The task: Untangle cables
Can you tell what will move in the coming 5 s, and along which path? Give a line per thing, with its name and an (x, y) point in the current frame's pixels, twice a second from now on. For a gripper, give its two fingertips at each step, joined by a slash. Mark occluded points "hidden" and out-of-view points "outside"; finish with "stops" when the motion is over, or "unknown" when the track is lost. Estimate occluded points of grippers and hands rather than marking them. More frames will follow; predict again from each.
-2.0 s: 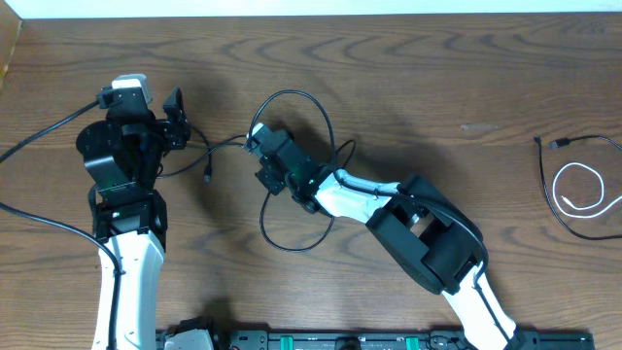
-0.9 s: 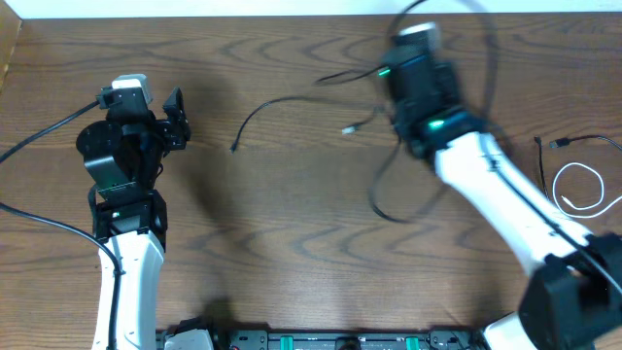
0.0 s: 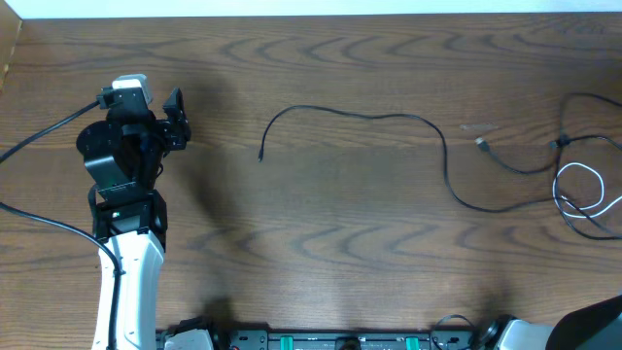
long thin black cable: (437, 160) (447, 173) (447, 173) (447, 173) (447, 173) (458, 153) (485, 103) (534, 90) (584, 97) (581, 87) (581, 87)
black USB cable: (553, 136) (560, 152) stops
robot's left gripper: (143, 91)/(177, 90) (143, 91)/(177, 90) (143, 92)/(177, 90) (146, 94)/(179, 92) (146, 95)/(180, 93) (146, 95)/(180, 93) (147, 96)/(180, 94) (147, 96)/(181, 94) (159, 94)/(192, 94) (152, 94)/(186, 97) (99, 137)/(158, 141)
robot's right gripper: outside outside (460, 131)/(508, 129) (431, 176)/(469, 176) (443, 174)/(456, 174) (456, 173)/(456, 173) (517, 118)/(517, 118) outside outside outside outside

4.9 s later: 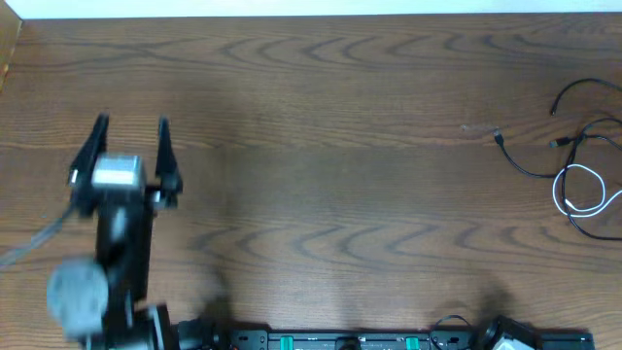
robot's left gripper: (108, 118)/(163, 123) (59, 249)/(140, 235) (47, 252)/(138, 233) (60, 248)/(146, 229) (60, 248)/(146, 229) (60, 248)/(146, 229) (60, 248)/(146, 229) (60, 248)/(146, 229) (60, 248)/(146, 229) (60, 248)/(146, 229) (70, 244)/(154, 229)
robot's right gripper: outside (584, 315)/outside (561, 346)/outside (526, 255)/(591, 275) (486, 214)/(531, 225) (471, 206)/(518, 206) (463, 213)/(507, 216) (435, 225)/(476, 221) (429, 222)/(473, 206) stops

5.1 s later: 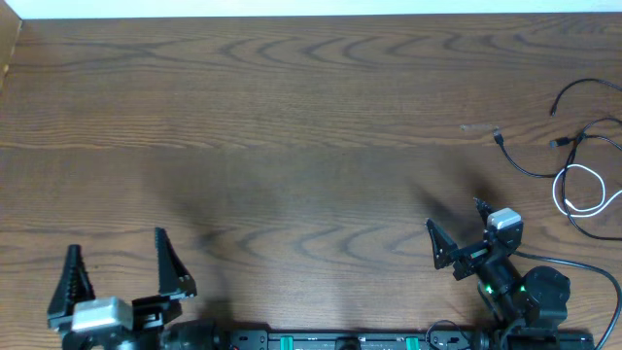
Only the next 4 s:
robot's left gripper: (79, 242)/(160, 229) (137, 225)/(204, 225) (180, 187)/(236, 198) (196, 193)/(246, 201) (191, 194)/(241, 199) stops

